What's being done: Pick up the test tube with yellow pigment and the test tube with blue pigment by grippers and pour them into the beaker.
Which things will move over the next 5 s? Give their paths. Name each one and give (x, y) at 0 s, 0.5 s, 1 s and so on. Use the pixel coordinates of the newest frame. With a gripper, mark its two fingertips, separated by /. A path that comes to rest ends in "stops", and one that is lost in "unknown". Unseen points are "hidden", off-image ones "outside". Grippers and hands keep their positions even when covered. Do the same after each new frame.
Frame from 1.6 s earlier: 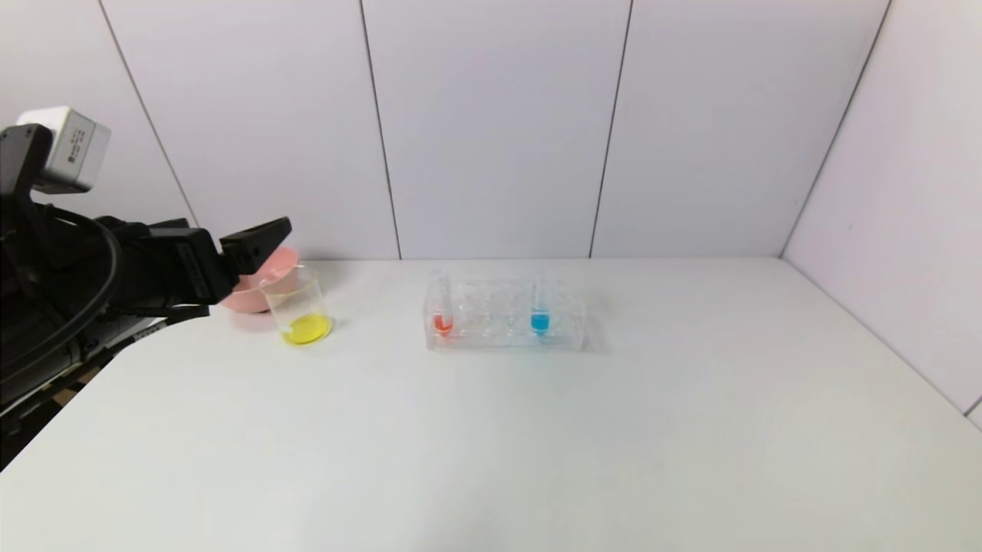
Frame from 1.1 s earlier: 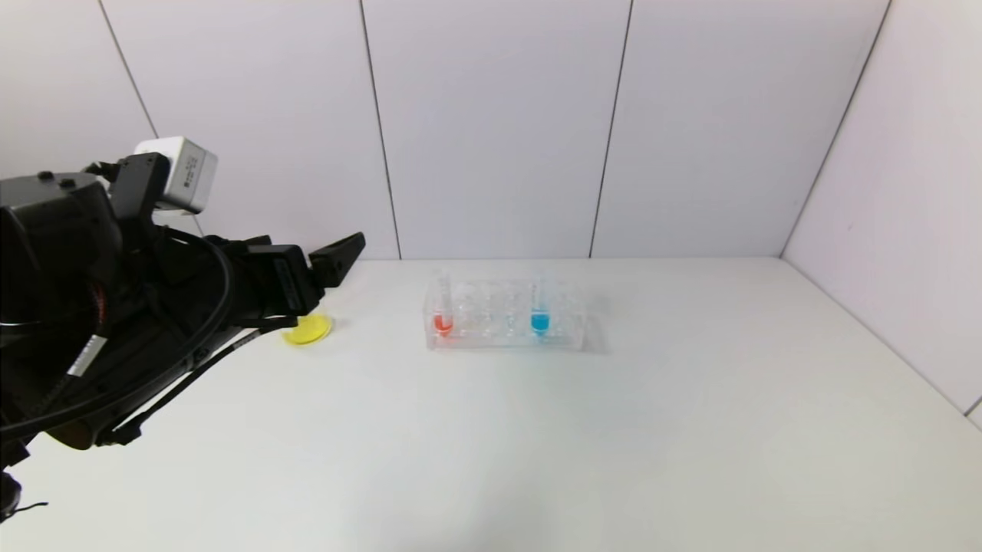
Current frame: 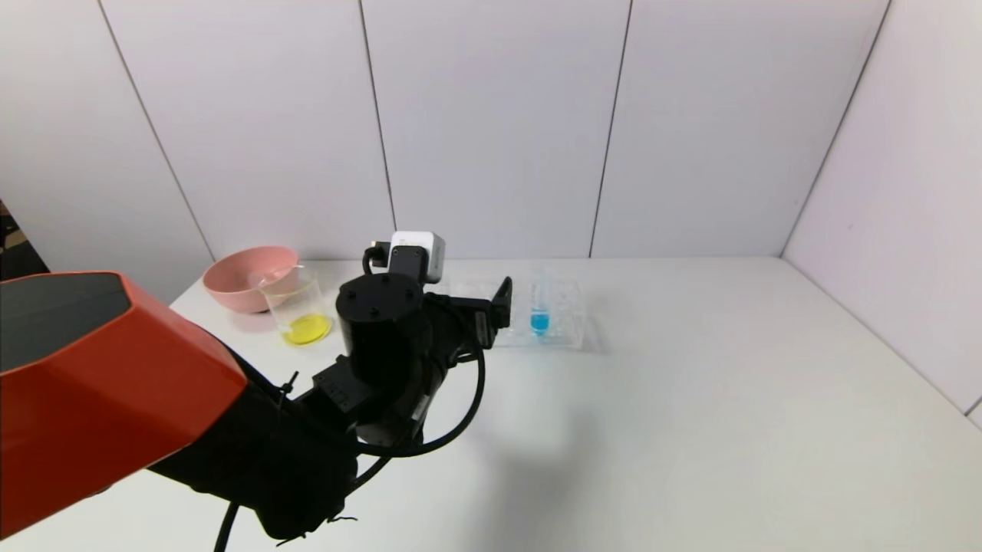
robot's left gripper: (428, 278)/(502, 282) (469, 287)/(539, 293) (496, 283)/(564, 288) (505, 289)/(569, 294) (504, 283)/(567, 286) (504, 285)/(566, 288) (524, 288)/(546, 290) (525, 285)/(539, 286) (523, 278)/(537, 280) (522, 264)/(537, 265) (529, 248)/(544, 249)

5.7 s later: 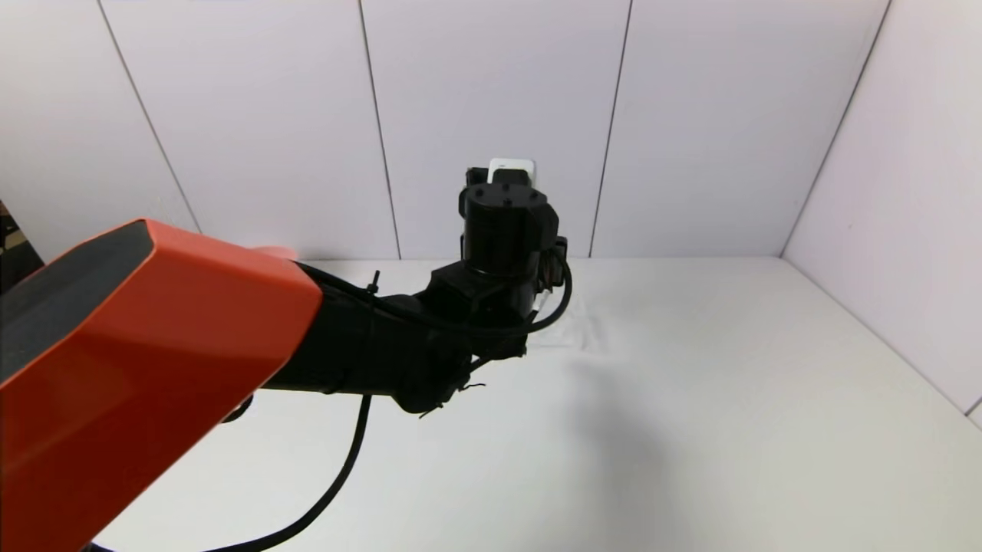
test tube with blue pigment: hidden hidden hidden (262, 190) (195, 212) (171, 218) (164, 220) (169, 217) (173, 214) (165, 213) (170, 222)
robot's left gripper: (513, 227)/(531, 228) (429, 176)/(446, 176) (338, 158)/(354, 157) (252, 180)/(268, 178) (178, 207)/(195, 204) (156, 212)/(173, 209) (153, 215)/(171, 213) (160, 205)/(177, 203) (166, 205)/(182, 204) (161, 205)/(175, 209) (170, 200)/(180, 208)

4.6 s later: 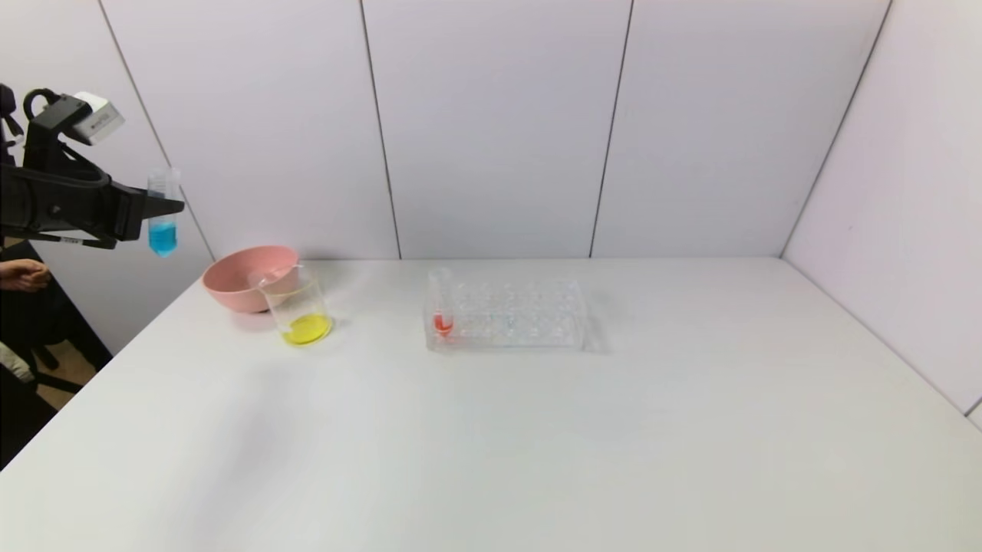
test tube with blue pigment: (163, 213) (171, 225) (181, 235) (191, 246) (201, 256) (215, 255) (227, 253) (229, 254) (225, 262) (217, 267) (211, 268)
robot's left gripper: (162, 201)/(176, 206) (175, 208)/(184, 217) (196, 226)/(201, 236) (206, 236)/(209, 248) (210, 245)/(213, 257) (223, 247)/(224, 260) (238, 243)/(238, 256) (241, 244)/(240, 258) (240, 251)/(239, 265) (231, 261)/(230, 275) (224, 262)/(222, 276)

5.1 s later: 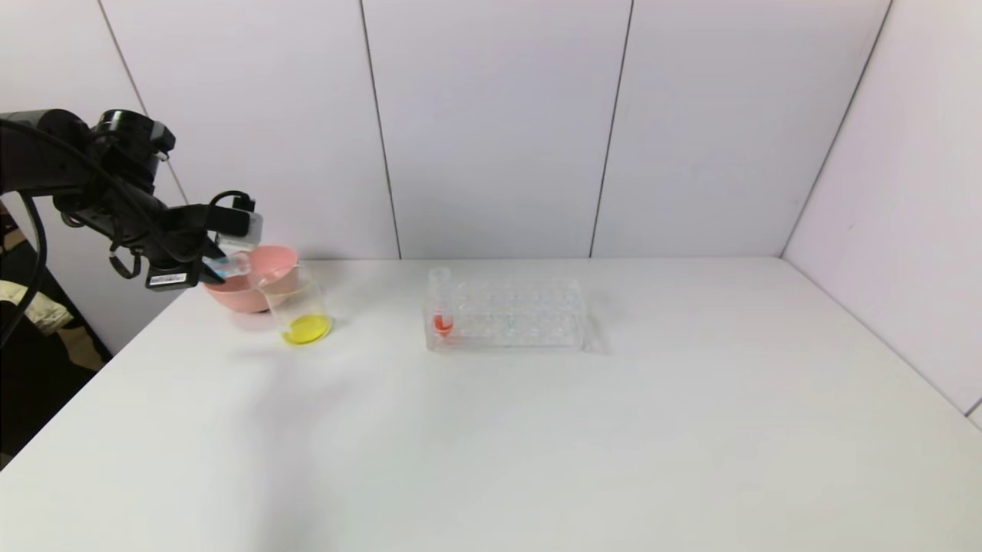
test tube with blue pigment: (210, 268) (214, 269) (218, 270) (221, 271) (226, 272) (231, 273) (235, 271) (240, 270) (242, 265) stops

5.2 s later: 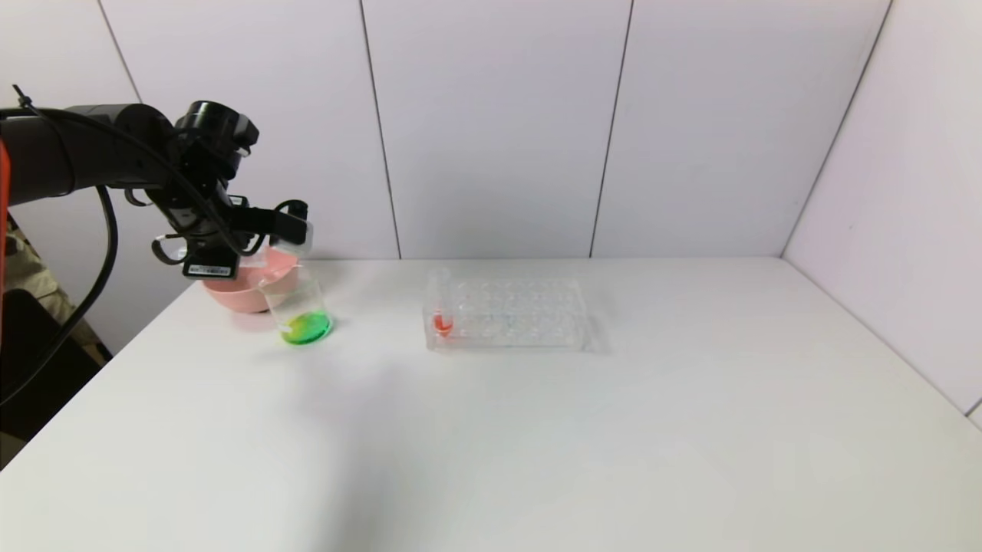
test tube with blue pigment: (244, 258) (248, 259) (248, 242) (246, 224) (244, 210) (233, 220) (236, 225) (247, 271) stops
robot's left gripper: (236, 251)/(234, 265) (252, 247)/(259, 259) (256, 197)/(267, 199) (250, 181)/(262, 181) (238, 198)/(250, 197) (228, 209)/(240, 208) (230, 214)/(244, 213) (215, 212)/(259, 211) (195, 167)/(250, 168) (92, 84)/(163, 86) outside

